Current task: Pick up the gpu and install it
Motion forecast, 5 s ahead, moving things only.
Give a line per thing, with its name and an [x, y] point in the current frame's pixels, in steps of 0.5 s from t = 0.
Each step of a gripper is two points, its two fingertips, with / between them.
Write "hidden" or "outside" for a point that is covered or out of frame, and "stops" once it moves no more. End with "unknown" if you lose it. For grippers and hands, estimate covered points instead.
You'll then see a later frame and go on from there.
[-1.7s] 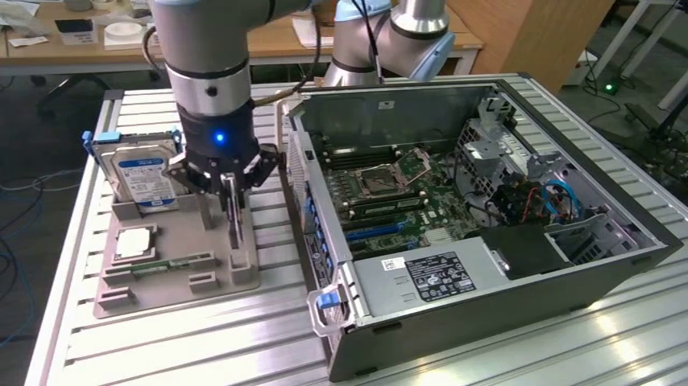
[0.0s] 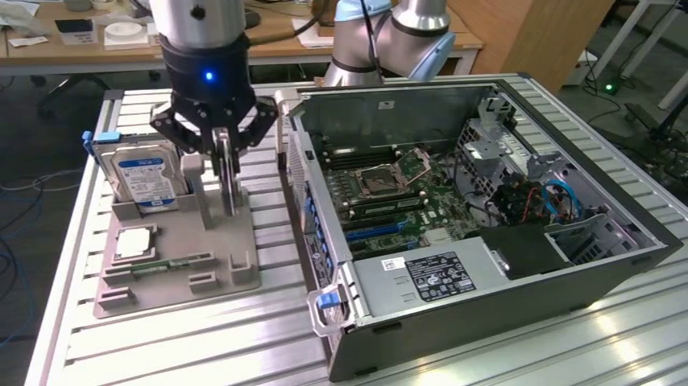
graphics card: [226, 169] [223, 156] [220, 140] [217, 124] [215, 110] [215, 109] [218, 109] [227, 109] [234, 108] [239, 108] [246, 107]
gripper: [234, 171]/[219, 173] [232, 158]/[217, 159] [230, 144]/[214, 145] [228, 129]/[211, 130] [226, 115]/[208, 116] [226, 115]/[208, 116] [227, 115]/[210, 116] [236, 114]/[219, 115] [244, 114]/[226, 115] [248, 114]/[231, 115] [254, 113]/[237, 114]

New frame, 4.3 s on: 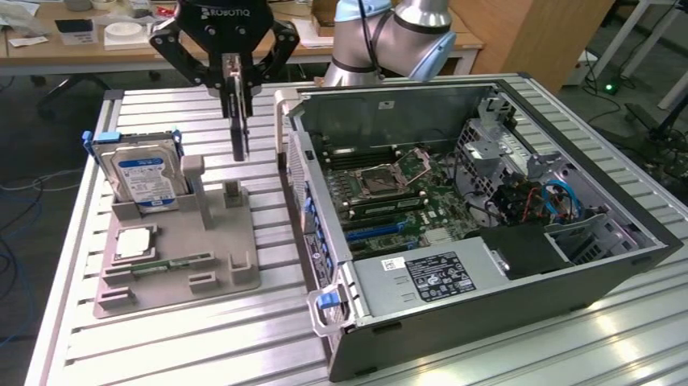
graphics card: [237, 108] [243, 108] [251, 107] [259, 106] [269, 106] [278, 106] [288, 105] [297, 105] [306, 105] [316, 105] [325, 104]
gripper: [246, 114]/[229, 115] [252, 113]/[235, 114] [258, 113]/[241, 114] [266, 113]/[249, 114] [275, 112]/[258, 113] [283, 112]/[267, 113] [291, 111]/[275, 112] [299, 111]/[283, 112] [307, 111]/[291, 111] [315, 110]/[300, 111] [325, 110]/[310, 111]

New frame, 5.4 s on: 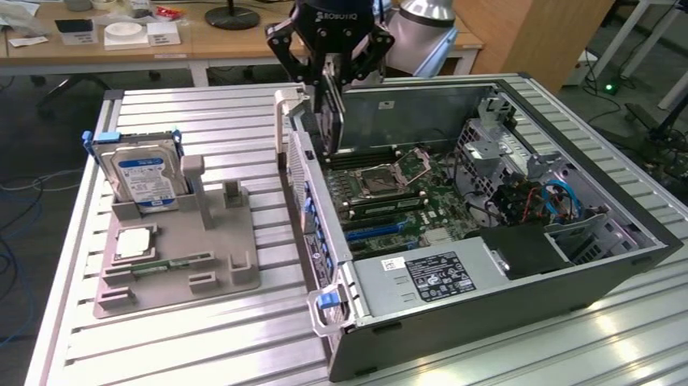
graphics card: [332, 104] [339, 104] [346, 104] [353, 104] [363, 104] [373, 104] [383, 104] [393, 104] [404, 104] [415, 104] [425, 104]
gripper: [331, 110]/[316, 110] [338, 109]/[323, 110] [344, 109]/[330, 110] [350, 109]/[336, 110] [358, 109]/[344, 109] [368, 108]/[354, 109] [379, 108]/[365, 108] [388, 107]/[375, 108] [399, 107]/[385, 108] [410, 107]/[397, 107] [419, 106]/[407, 107]

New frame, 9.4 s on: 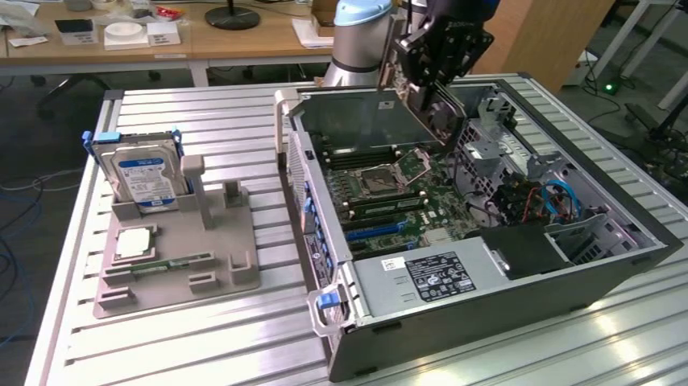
graphics card: [430, 102] [428, 101] [427, 100] [425, 100] [423, 99] [421, 99] stops

